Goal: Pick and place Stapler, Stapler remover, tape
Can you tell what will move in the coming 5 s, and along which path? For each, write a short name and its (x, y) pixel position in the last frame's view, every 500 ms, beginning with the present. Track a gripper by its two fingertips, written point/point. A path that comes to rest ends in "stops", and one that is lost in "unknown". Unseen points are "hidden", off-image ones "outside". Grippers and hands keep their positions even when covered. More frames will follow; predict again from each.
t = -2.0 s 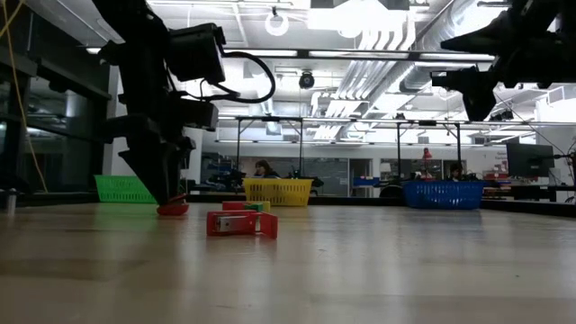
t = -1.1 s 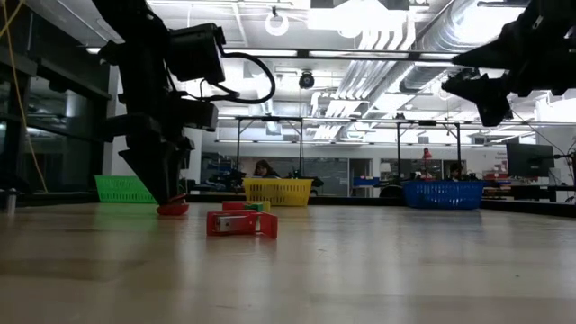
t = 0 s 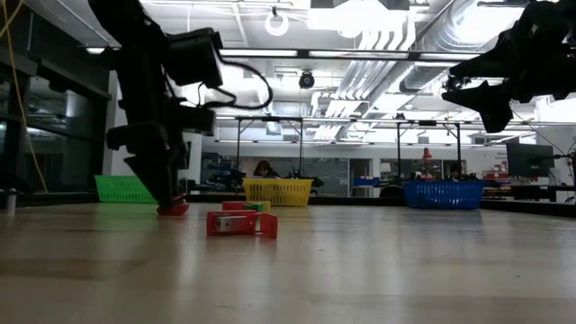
small red stapler: (173, 206) (175, 206) (182, 203) (192, 182) (182, 164) hidden hidden hidden hidden hidden hidden
robot's left gripper: (174, 206)/(169, 209) (170, 213)/(166, 215) (177, 212)/(175, 213) (195, 183)/(198, 184) (165, 166)/(170, 167) (142, 171)/(149, 174) (145, 175)/(152, 179) (190, 170)/(192, 173) (216, 166)/(211, 166) (237, 141)/(221, 145) (269, 141)/(262, 125)

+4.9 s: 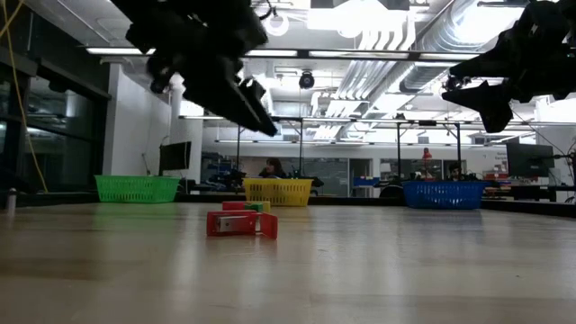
red stapler with metal plate: (241, 224) (241, 224) (241, 224) (241, 224) (241, 224) (223, 224) (202, 225) (194, 225) (187, 225) (184, 225) (182, 224)
robot's left gripper: (274, 134)/(258, 130) (251, 146)/(261, 121) (227, 185)/(256, 157) (245, 181)/(283, 165) (254, 213)/(295, 205) (223, 220)/(261, 218) (180, 224)/(207, 228) (184, 222)/(196, 230) (200, 219)/(185, 231) (211, 219)/(170, 231) (211, 219)/(169, 231)

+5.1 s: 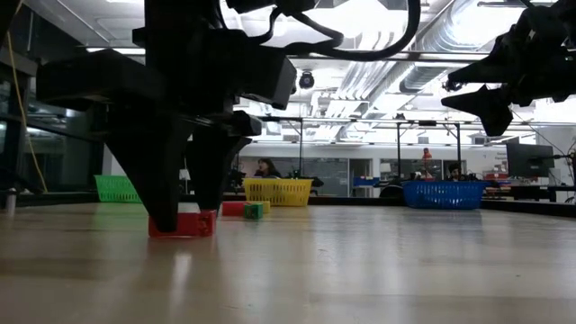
red stapler with metal plate: (182, 224) (193, 224) (204, 224) hidden hidden hidden hidden hidden hidden hidden hidden
robot's left gripper: (209, 219)/(168, 231) (206, 220)/(176, 231) (196, 223)/(185, 227) (192, 224)/(188, 225) (207, 222)/(203, 223) (221, 182)/(219, 184) (212, 156)/(210, 158) (195, 147)/(193, 147) (211, 164)/(210, 164) stops
robot's right gripper: (448, 82)/(443, 101) (448, 82)/(443, 101) (448, 82)/(443, 101) (448, 82)/(443, 101) (448, 82)/(443, 101) (448, 82)/(443, 101) (448, 77)/(443, 101) (444, 77)/(442, 104) (449, 80)/(457, 100) (566, 103)/outside outside

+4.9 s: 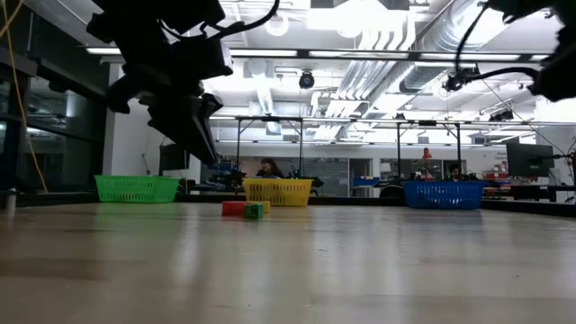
robot's left gripper: (214, 163)/(212, 164) (215, 161)/(213, 161) (214, 161)/(211, 161) (214, 161)/(211, 161) (214, 161)/(211, 161) (213, 161)/(211, 161) (213, 161)/(210, 161) (213, 161)/(210, 161) (213, 161)/(210, 161) (212, 160)/(210, 160) (229, 141)/(226, 141)
robot's right gripper: outside outside outside outside outside outside outside outside outside outside (528, 166)/(533, 173)

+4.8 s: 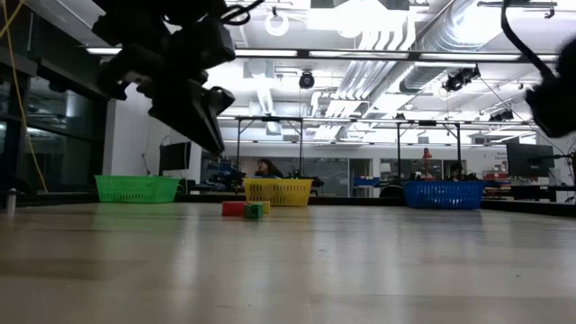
red stapler with metal plate: hidden hidden (342, 51) (334, 38) (323, 28) (311, 31) (308, 32) (308, 31) (308, 31) (310, 25) (302, 49)
robot's left gripper: (220, 153)/(217, 153) (248, 115)/(244, 114) (293, 73)/(292, 70) (308, 56)/(307, 26) (308, 62)/(311, 28) (310, 55)/(313, 20) (310, 49)/(312, 25) (311, 40)/(311, 38) (311, 39)/(311, 39) (311, 41)/(311, 41) (302, 71)/(302, 71)
robot's right gripper: outside (404, 103)/(407, 110) (341, 43)/(342, 49) (333, 35)/(333, 40) (317, 16)/(317, 20) (309, 16)/(309, 19) (306, 15)/(306, 19) (306, 13)/(306, 17) (306, 11)/(306, 18) (306, 5)/(307, 23) outside/(346, 18)

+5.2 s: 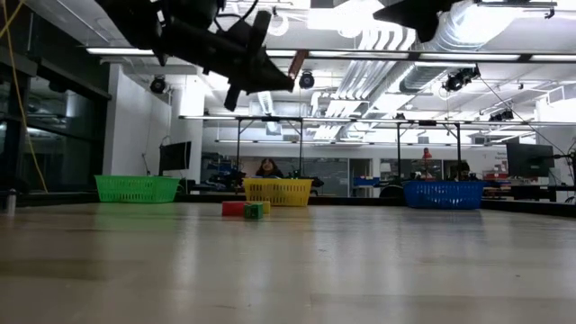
red stapler with metal plate: (296, 67) (255, 118) (200, 148) (162, 162) (150, 169) hidden hidden hidden hidden hidden hidden
robot's left gripper: (293, 86)/(293, 86) (252, 129)/(252, 129) (196, 158)/(196, 158) (158, 166)/(158, 166) (147, 169)/(147, 169) (142, 170)/(154, 169) (166, 168)/(177, 167) (192, 164)/(200, 162) (214, 160)/(216, 159) (224, 154)/(221, 156) (232, 177)/(216, 184)
robot's right gripper: outside/(368, 16) (394, 16)/(399, 29) (405, 38)/(418, 42) (404, 46)/(416, 50) (403, 47)/(415, 52) (402, 48)/(414, 53) (401, 47)/(412, 53) (398, 46)/(408, 53) (397, 44)/(404, 54) stops

